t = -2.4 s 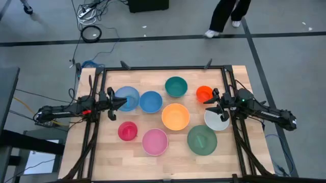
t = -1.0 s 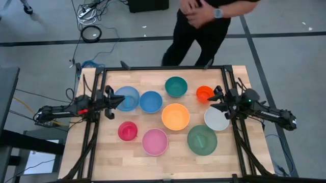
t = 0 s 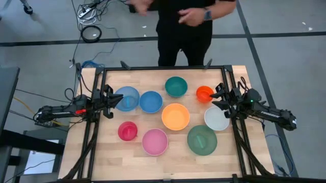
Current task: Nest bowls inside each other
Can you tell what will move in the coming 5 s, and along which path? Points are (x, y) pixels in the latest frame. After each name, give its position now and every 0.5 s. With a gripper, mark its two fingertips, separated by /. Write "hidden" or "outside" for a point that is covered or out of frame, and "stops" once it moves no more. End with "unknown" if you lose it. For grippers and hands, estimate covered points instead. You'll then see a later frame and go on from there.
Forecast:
robot's left gripper: (123, 96)/(123, 98) (123, 96)/(123, 98) (123, 95)/(123, 97) (120, 93)/(120, 95) (125, 95)/(126, 96) (129, 96)/(129, 98) (121, 102)/(121, 104) (121, 104)/(121, 106) (124, 107)/(124, 109) (126, 111)/(126, 113) (126, 110)/(126, 112)
robot's right gripper: (212, 101)/(210, 96) (210, 102)/(208, 97) (213, 97)/(211, 92) (209, 95)/(208, 90) (202, 96)/(202, 92) (194, 97)/(195, 93) (195, 96)/(198, 91) (205, 122)/(208, 117) (208, 134)/(210, 128) (202, 122)/(205, 117) (200, 116)/(203, 111)

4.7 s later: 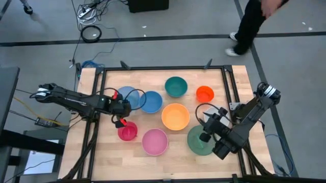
translucent light blue bowl: (127, 99) (127, 99) (127, 98) (140, 98) (169, 108) (193, 130) (197, 132) (203, 141) stops
robot's left gripper: (126, 111)/(126, 113) (126, 111)/(126, 112) (129, 112)/(129, 112) (137, 110)/(137, 110) (166, 124)/(166, 124) (188, 146)/(188, 146) (193, 143)/(193, 145) (194, 142)/(193, 146) (161, 112)/(161, 116) (130, 102)/(131, 106) (128, 111)/(129, 114)
robot's right gripper: (199, 118)/(203, 113) (200, 116)/(203, 111) (200, 116)/(203, 111) (201, 114)/(205, 109) (201, 111)/(204, 106) (208, 107)/(210, 104) (208, 113)/(211, 109) (207, 115)/(210, 110) (196, 110)/(198, 106) (187, 106)/(189, 103) (182, 109)/(184, 107)

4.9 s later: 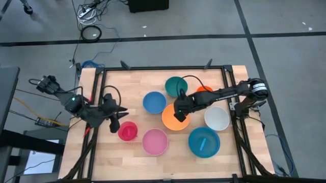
large light orange bowl: (176, 116) (178, 114) (175, 118) (178, 122) (197, 133) (204, 142) stops
robot's left gripper: (128, 110)/(129, 113) (131, 114)/(132, 117) (131, 115)/(132, 118) (131, 114)/(132, 118) (132, 115)/(133, 118) (139, 117)/(140, 121) (141, 126)/(142, 129) (146, 134)/(147, 137) (147, 133)/(149, 136) (147, 131)/(149, 134) (144, 130)/(146, 134)
robot's right gripper: (182, 109)/(185, 107) (182, 110)/(185, 108) (181, 111)/(184, 108) (181, 109)/(181, 109) (207, 124)/(207, 124) (210, 130)/(211, 128) (213, 127)/(216, 122) (208, 121)/(211, 116) (208, 120)/(210, 115) (207, 121)/(210, 115) (205, 125)/(207, 119)

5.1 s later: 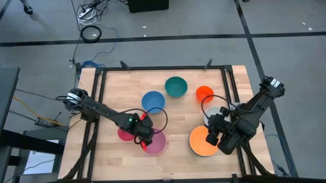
light pink bowl: (153, 141) (153, 141) (157, 147) (184, 140) (196, 134) (197, 138) (203, 140) stops
opaque blue bowl: (153, 102) (153, 102) (153, 102) (153, 102) (153, 102) (153, 102) (153, 102) (153, 102) (153, 102) (153, 102) (162, 106)
robot's left gripper: (144, 129)/(146, 133) (145, 131)/(147, 135) (156, 134)/(156, 134) (184, 126)/(184, 126) (195, 121)/(195, 121) (197, 123)/(197, 125) (197, 125)/(197, 128) (160, 108)/(161, 110) (148, 111)/(147, 114) (150, 110)/(149, 113) (151, 112)/(151, 114)
robot's right gripper: (204, 125)/(207, 119) (204, 125)/(207, 120) (208, 120)/(211, 115) (208, 121)/(211, 116) (204, 129)/(206, 123) (203, 130)/(205, 124) (202, 129)/(204, 124) (200, 119)/(203, 114) stops

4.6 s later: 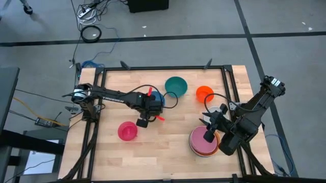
opaque blue bowl: (153, 102) (164, 107) (174, 111) (185, 117) (197, 127) (198, 129) (196, 132) (202, 140) stops
robot's left gripper: (149, 111)/(149, 114) (152, 111)/(151, 114) (156, 113)/(156, 113) (179, 134)/(179, 134) (192, 140)/(192, 140) (196, 139)/(196, 141) (198, 139)/(196, 144) (200, 141)/(198, 146) (193, 140)/(191, 145) (194, 141)/(192, 145) (188, 134)/(186, 139)
robot's right gripper: (200, 119)/(202, 114) (200, 119)/(202, 114) (200, 119)/(202, 114) (203, 115)/(206, 111) (207, 117)/(209, 113) (208, 118)/(210, 114) (208, 119)/(210, 115) (208, 119)/(210, 115) (208, 120)/(210, 116) (208, 120)/(210, 116) (207, 108)/(211, 105)

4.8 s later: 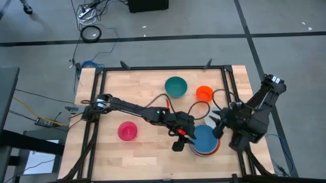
white bowl: (217, 118) (217, 118) (217, 118) (217, 118) (214, 116) (212, 113) (209, 109) (203, 123) (204, 140) stops
robot's left gripper: (196, 140)/(194, 144) (170, 126)/(168, 132) (153, 119)/(153, 125) (151, 121)/(151, 126) (151, 119)/(151, 125) (151, 119)/(151, 124) (151, 117)/(152, 123) (148, 113)/(149, 119) (145, 110)/(146, 115) (138, 110)/(139, 115) (139, 108)/(140, 112)
robot's right gripper: (209, 116)/(212, 112) (211, 103)/(214, 101) (215, 109)/(218, 107) (217, 112)/(222, 108) (218, 113)/(221, 111) (221, 108)/(221, 108) (218, 98)/(218, 98) (209, 116)/(209, 116) (211, 131)/(212, 128) (211, 127)/(214, 123) (202, 111)/(206, 106)

